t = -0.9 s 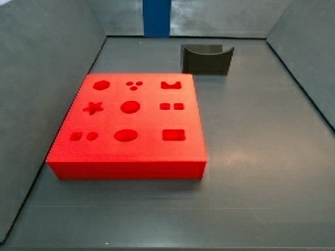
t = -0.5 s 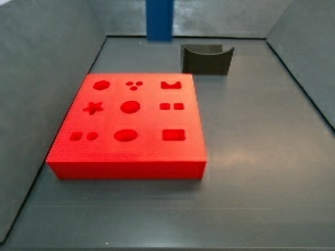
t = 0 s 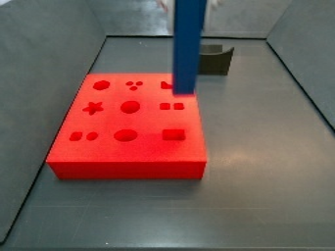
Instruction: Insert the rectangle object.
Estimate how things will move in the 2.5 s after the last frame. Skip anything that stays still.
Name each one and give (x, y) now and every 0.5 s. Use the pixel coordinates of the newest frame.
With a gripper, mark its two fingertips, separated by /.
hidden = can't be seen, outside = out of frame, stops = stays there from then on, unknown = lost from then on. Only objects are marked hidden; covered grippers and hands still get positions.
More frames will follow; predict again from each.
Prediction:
blue rectangular peg: (187, 38) (195, 62) (187, 81) (173, 91) (174, 104) (181, 114)
gripper: (203, 28)/(172, 29) (210, 61)/(179, 64) (199, 75)/(169, 77) (186, 91)/(158, 92) (185, 103)/(158, 103) (200, 119)/(175, 119)

